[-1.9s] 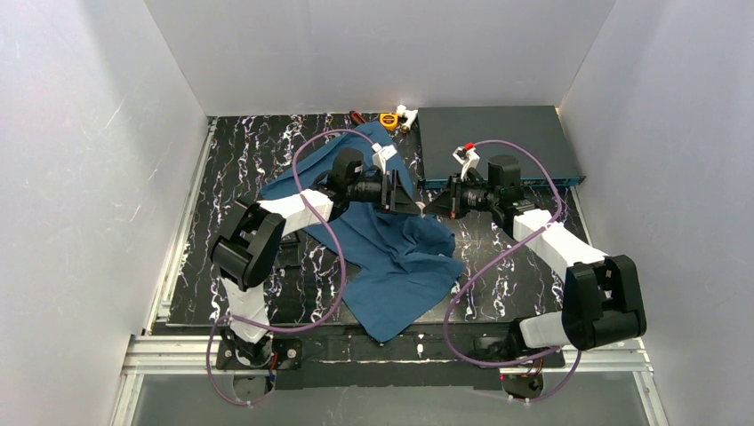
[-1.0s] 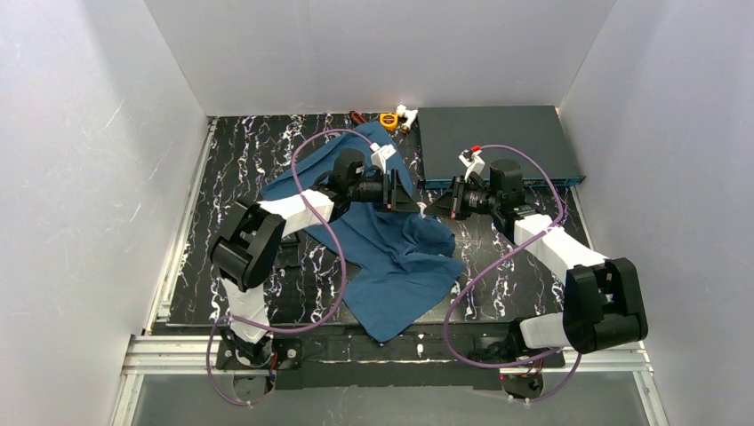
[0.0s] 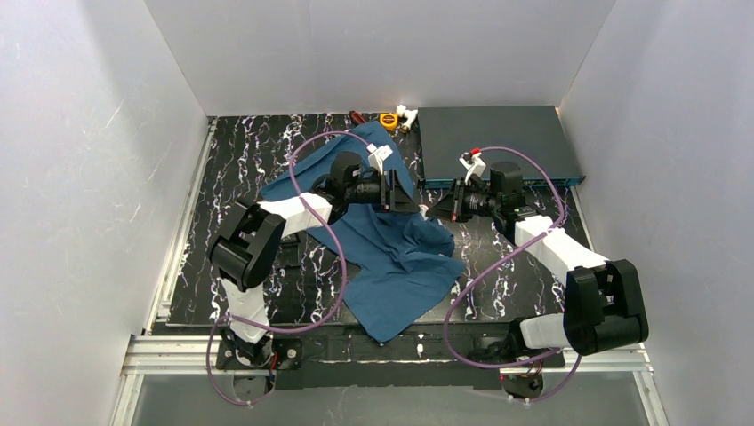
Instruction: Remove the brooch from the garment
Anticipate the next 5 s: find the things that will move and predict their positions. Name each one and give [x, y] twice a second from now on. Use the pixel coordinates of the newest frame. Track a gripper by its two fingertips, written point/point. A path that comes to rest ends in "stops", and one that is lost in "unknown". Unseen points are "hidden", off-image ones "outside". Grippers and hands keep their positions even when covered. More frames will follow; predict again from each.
round brooch: [423, 211] [428, 218] [434, 217] [428, 195] [405, 186] [397, 197] stops
robot's left gripper: [411, 209]/[420, 208] [399, 203]/[412, 205] [388, 206]/[403, 212] [368, 187]/[383, 200] [377, 190]/[383, 197] [387, 202]/[391, 206] [390, 203]/[390, 203] stops
robot's right gripper: [427, 212]/[427, 212] [432, 218]/[432, 218] [440, 223]/[440, 223] [434, 191]/[434, 191] [410, 184]/[410, 184] [402, 195]/[402, 195] [399, 199]/[399, 199] [400, 204]/[402, 199] [399, 204]/[406, 196] [395, 203]/[401, 196] [396, 200]/[400, 196]

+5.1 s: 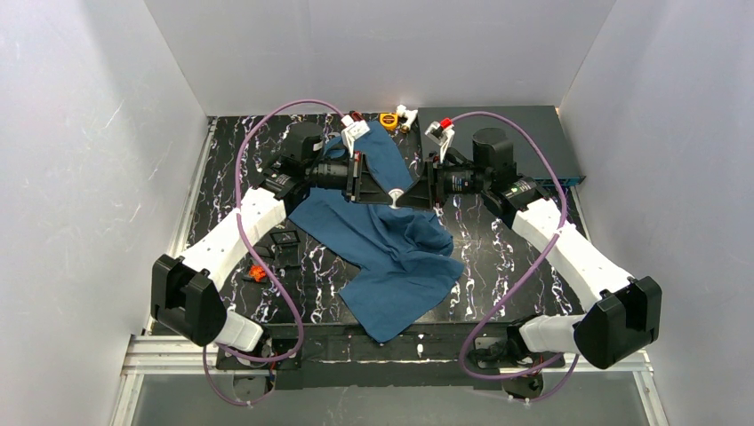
round brooch: [395, 198] [395, 198] [394, 199] [393, 199] [387, 201] [344, 220] hidden hidden hidden hidden hidden
robot's left gripper: [393, 200]/[394, 200] [393, 201]/[393, 201] [392, 201]/[392, 201] [391, 200]/[391, 200] [386, 201]/[387, 202] [346, 215]/[347, 215] [274, 250]/[274, 251] [278, 245]/[278, 246] [283, 245]/[284, 246] [283, 245]/[284, 247] [281, 251]/[284, 258]
robot's right gripper: [396, 200]/[400, 196] [395, 200]/[396, 199] [395, 200]/[395, 199] [395, 199]/[396, 199] [396, 197]/[400, 191] [397, 203]/[409, 189] [403, 211]/[417, 196] stops

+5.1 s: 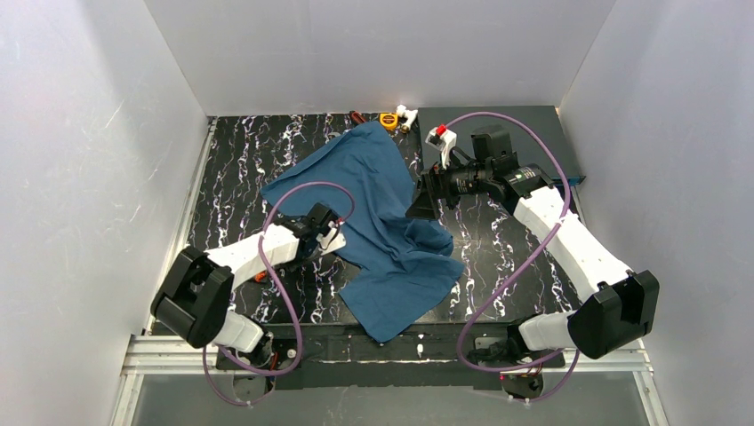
robot's left gripper: [281, 251]/[285, 259] [296, 247]/[304, 265] [365, 213]/[371, 234] [424, 224]/[424, 239] [394, 263]/[393, 267] [428, 209]/[427, 228] [407, 249]/[407, 251] [399, 258]/[397, 263] [396, 252]/[393, 263] [392, 233]/[387, 265] [384, 232]/[382, 265]
robot's right gripper: [406, 213]/[420, 197] [414, 207]/[429, 195] [454, 209]/[471, 205] [460, 215]/[475, 210] [454, 216]/[467, 213] [450, 214]/[463, 212] [447, 216]/[459, 214] [425, 222]/[437, 218] [424, 221]/[424, 221] [439, 189]/[439, 189] [476, 153]/[476, 153]

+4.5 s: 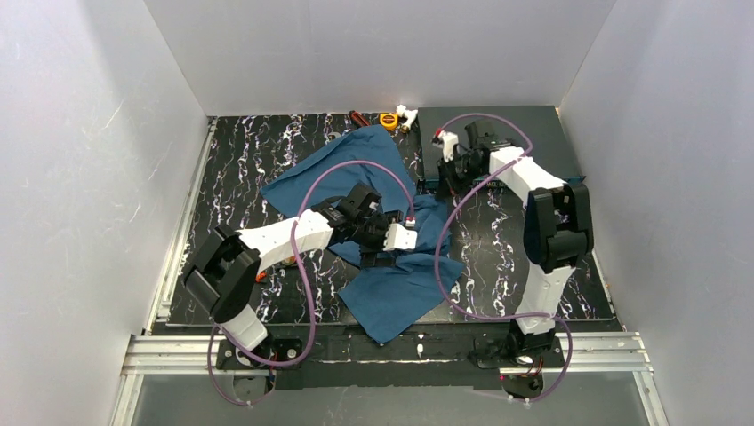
blue T-shirt: [376, 227] [386, 224] [396, 222] [411, 221] [423, 219] [422, 220] [422, 220] stops
robot's left gripper: [393, 236]/[388, 264] [385, 232]/[382, 266] [376, 227]/[376, 260] [374, 235]/[373, 267] [371, 255]/[366, 283] [355, 166]/[369, 186] [300, 170]/[313, 181] [298, 190]/[299, 191] [288, 208]/[289, 209] [309, 129]/[327, 140] [348, 143]/[363, 154]
robot's right gripper: [436, 198]/[436, 198] [469, 155]/[469, 155] [512, 147]/[512, 147] [528, 148]/[528, 148] [539, 142]/[540, 142] [512, 148]/[539, 140] [453, 199]/[468, 182] [450, 258]/[458, 241] [464, 281]/[467, 265] [462, 268]/[464, 252] [466, 219]/[476, 207]

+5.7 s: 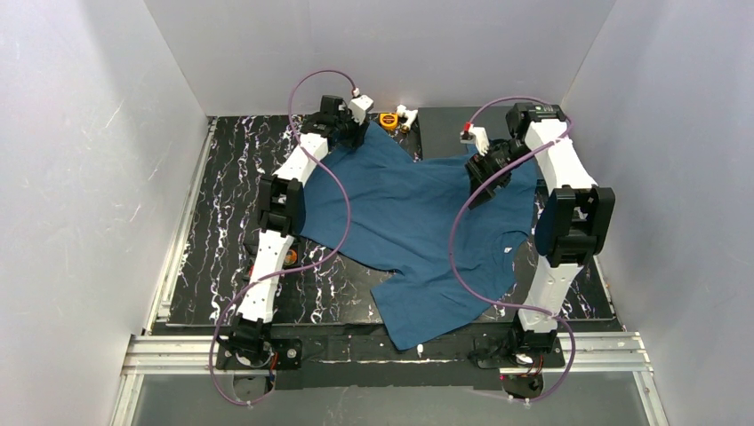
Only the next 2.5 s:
robot's left gripper: [356, 136]/[363, 142] [353, 130]/[354, 131] [338, 121]/[346, 127] [314, 96]/[343, 111] [292, 158]/[322, 167] [248, 199]/[283, 197]
robot's right gripper: [469, 206]/[479, 194] [473, 205]/[485, 194] [474, 201]/[488, 190] [509, 150]/[532, 141] [505, 158]/[530, 151] [488, 202]/[512, 190]

